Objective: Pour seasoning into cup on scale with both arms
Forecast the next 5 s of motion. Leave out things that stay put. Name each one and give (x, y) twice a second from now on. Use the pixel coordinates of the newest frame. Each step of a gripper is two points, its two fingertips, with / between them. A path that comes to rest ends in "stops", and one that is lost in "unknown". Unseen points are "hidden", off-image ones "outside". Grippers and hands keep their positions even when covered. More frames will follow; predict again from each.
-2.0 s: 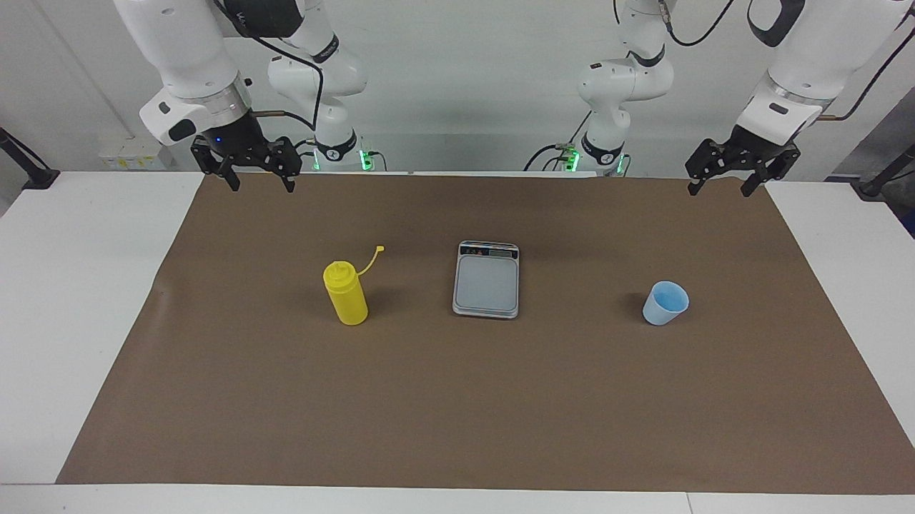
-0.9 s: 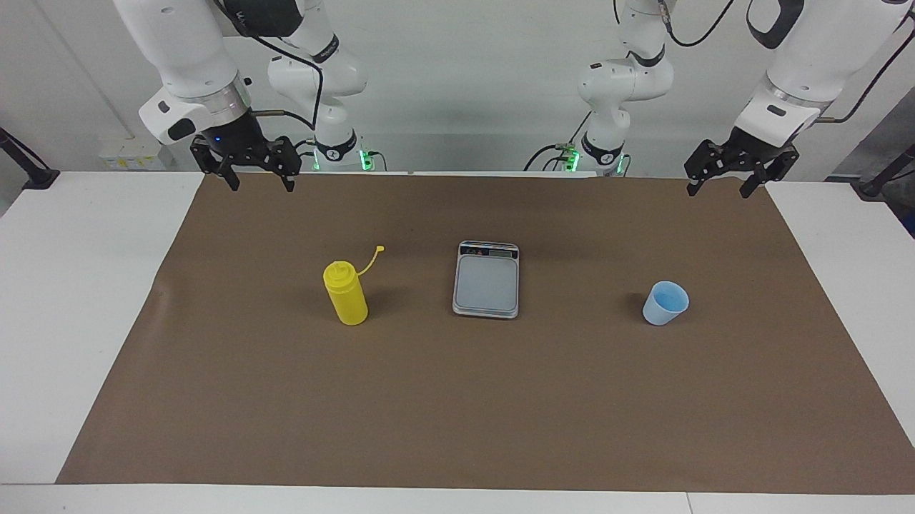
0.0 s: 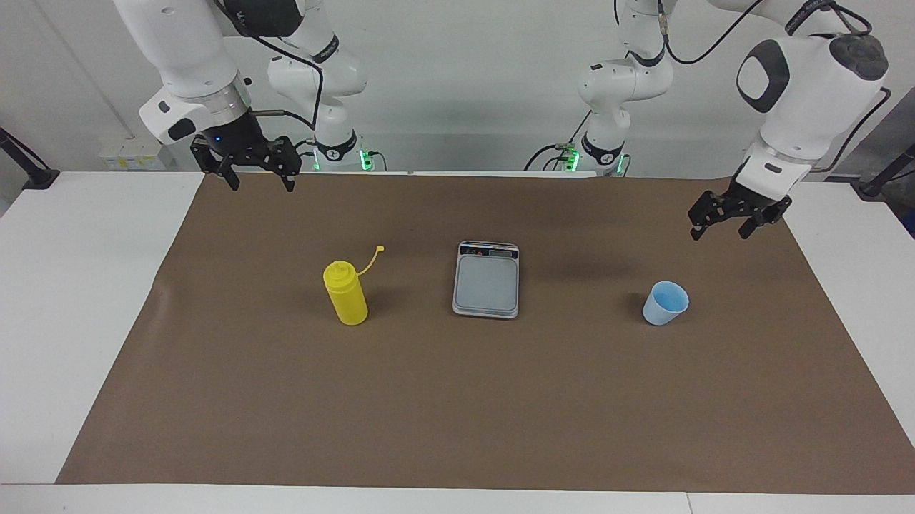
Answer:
light blue cup: (665, 303) (665, 303) (665, 303) (665, 303) (669, 294) (633, 272) (549, 255) (503, 262) (489, 269) stops
robot's left gripper: (697, 240)/(741, 237) (679, 284)/(717, 279) (666, 297)/(700, 290) (666, 304)/(684, 300) (681, 301)/(682, 301) (661, 272)/(663, 272) (557, 257)/(558, 257) (512, 269)/(514, 269) (501, 276)/(502, 276) (501, 278)/(503, 278) (494, 279)/(519, 279)
robot's right gripper: (238, 186)/(289, 187) (238, 186)/(289, 187) (238, 186)/(289, 187) (238, 186)/(289, 187) (238, 186)/(289, 187) (238, 186)/(289, 187) (238, 186)/(289, 187) (240, 187)/(291, 188) (249, 200)/(301, 198) (260, 231)/(308, 215) (266, 259)/(303, 228)

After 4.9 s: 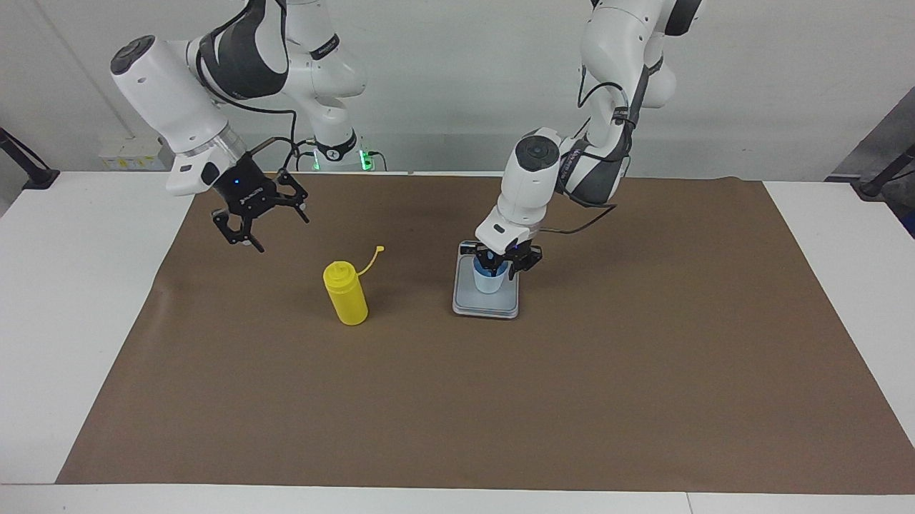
yellow squeeze bottle: (346, 293) (346, 293) (346, 293) (346, 293) (347, 294) (357, 297) (368, 299) (384, 295) (402, 286) (407, 283) (403, 289)
robot's left gripper: (494, 279)/(509, 280) (540, 268)/(582, 264) (635, 240)/(682, 238) (690, 220)/(740, 221) (693, 211)/(743, 213) (696, 207)/(747, 209) stops
robot's right gripper: (264, 249)/(305, 222) (274, 285)/(302, 250) (296, 298)/(316, 263) (331, 306)/(347, 270) (335, 321)/(355, 286) (346, 321)/(365, 286) (371, 321)/(383, 299) (383, 317)/(394, 297) (398, 308)/(407, 288) (395, 304)/(402, 284) (392, 308)/(397, 290)

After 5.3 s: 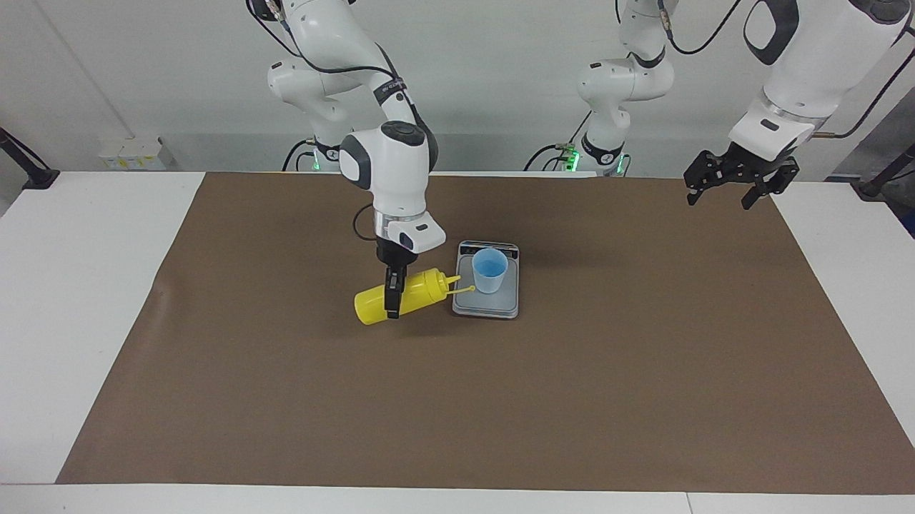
yellow squeeze bottle: (403, 297) (403, 305) (424, 295) (429, 287) (431, 284) (440, 278) (448, 271) (446, 271) (438, 271) (419, 272) (398, 266)
robot's right gripper: (392, 318)/(395, 302) (394, 327)/(391, 312) (417, 316)/(409, 304) (422, 308)/(413, 298) (425, 302)/(414, 295) (444, 291)/(430, 288) (450, 286)/(434, 283) (449, 286)/(433, 284) (444, 286)/(430, 284) (418, 288)/(411, 286) (385, 283)/(388, 279)

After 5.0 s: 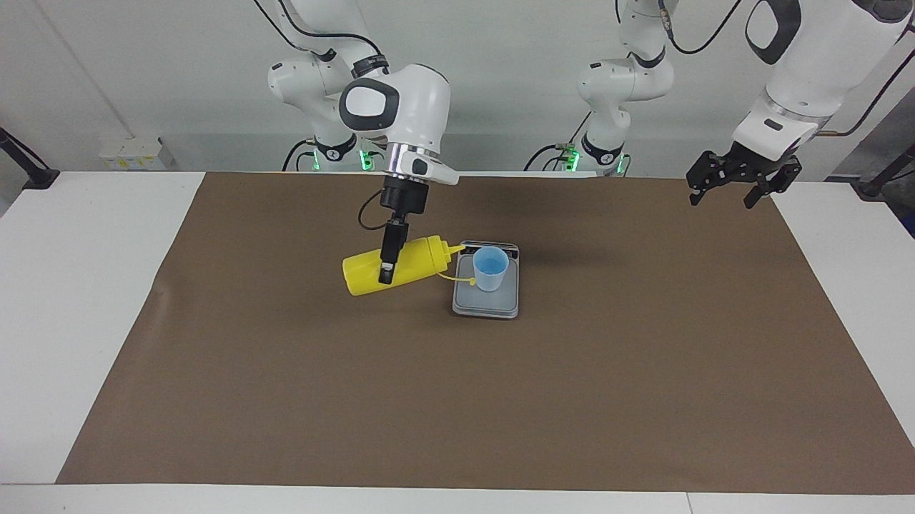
yellow squeeze bottle: (397, 266) (364, 264) (340, 268) (329, 277) (330, 295) (338, 305) (335, 310) (324, 308) stops
robot's right gripper: (383, 283)/(387, 279) (344, 286)/(359, 275) (328, 289)/(349, 273) (321, 302)/(340, 283) (330, 319)/(347, 299) (343, 329)/(358, 309) (330, 335)/(356, 302) (300, 330)/(327, 297) (282, 318)/(308, 285) (269, 296)/(297, 263) (272, 268)/(310, 239)

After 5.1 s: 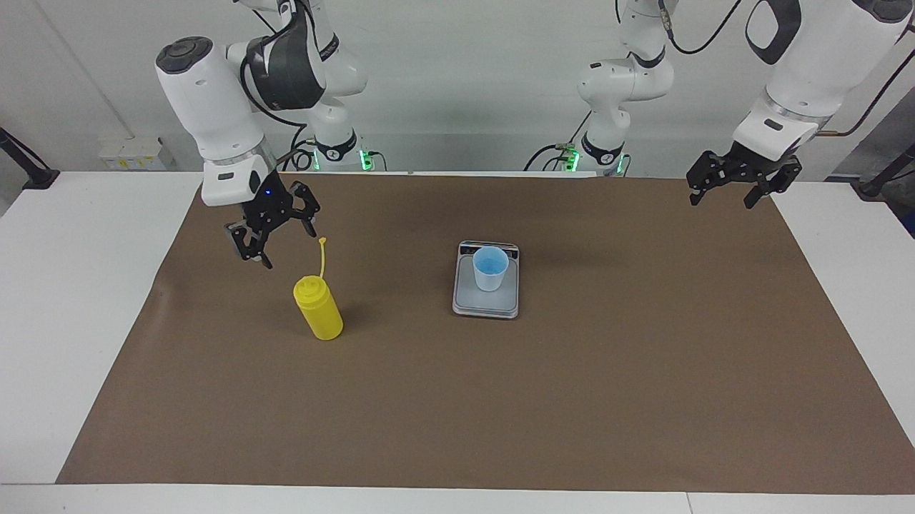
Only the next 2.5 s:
robot's right gripper: (269, 265)/(310, 237) (250, 242)/(302, 230) (240, 217)/(291, 218) (241, 212)/(290, 215) stops

